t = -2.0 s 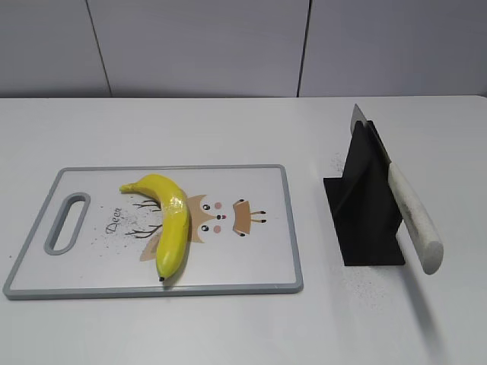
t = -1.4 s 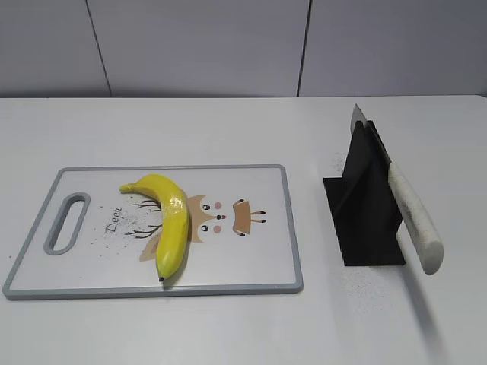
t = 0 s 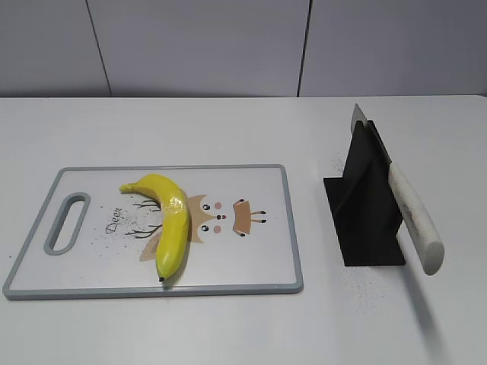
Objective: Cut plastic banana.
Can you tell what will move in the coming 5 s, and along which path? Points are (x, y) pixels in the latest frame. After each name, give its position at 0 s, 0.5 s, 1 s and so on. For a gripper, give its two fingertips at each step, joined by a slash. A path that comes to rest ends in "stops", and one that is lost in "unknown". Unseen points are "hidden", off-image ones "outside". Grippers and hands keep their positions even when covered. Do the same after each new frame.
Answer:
white-handled kitchen knife: (395, 181) (395, 181) (395, 181) (395, 180) (400, 133) (379, 65) (277, 78) (199, 100) (178, 110) (183, 135) (188, 183)
robot's left gripper: outside outside outside outside outside outside outside (50, 58)/(62, 90) (99, 100)/(102, 122) (112, 131)/(113, 134) (125, 209)/(127, 214)
robot's right gripper: outside (430, 211)/(481, 205) (390, 242)/(435, 239) (402, 238)/(418, 237) (420, 166)/(436, 168) (405, 97)/(420, 94) (327, 108)/(333, 101) (272, 124)/(273, 116) (260, 128)/(259, 120) (265, 129)/(264, 121) (265, 224)/(266, 216)

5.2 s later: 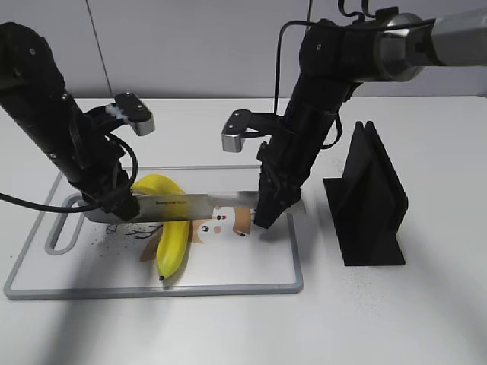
white-handled kitchen knife: (190, 206) (188, 162) (195, 143) (208, 131) (230, 100) (268, 51) (369, 60) (420, 103) (415, 131) (404, 157) (398, 177)
robot's left gripper: (128, 211)/(130, 216) (116, 168)/(118, 174) (106, 142)/(108, 147) (98, 106)/(117, 144) outside/(33, 88) outside outside outside outside stops
robot's right gripper: (266, 229)/(267, 221) (264, 172)/(266, 164) (265, 143)/(267, 133) (276, 142)/(278, 135) (281, 105)/(288, 100) (298, 74)/(310, 72) (390, 92)/(406, 92) (434, 143)/(451, 145) (420, 162)/(437, 163) (413, 199)/(429, 199) (383, 223)/(435, 223)

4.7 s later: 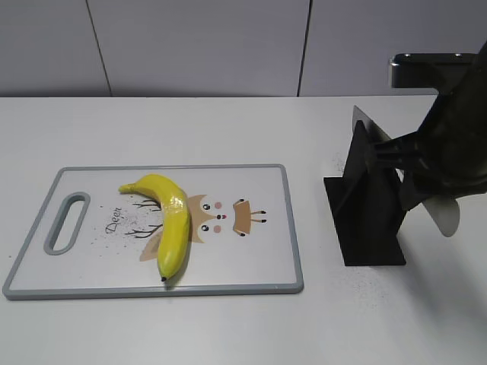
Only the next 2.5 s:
white-handled kitchen knife: (400, 167) (396, 182) stops
robot's right gripper: (411, 208)/(427, 208) (384, 205)/(446, 203) outside outside outside outside

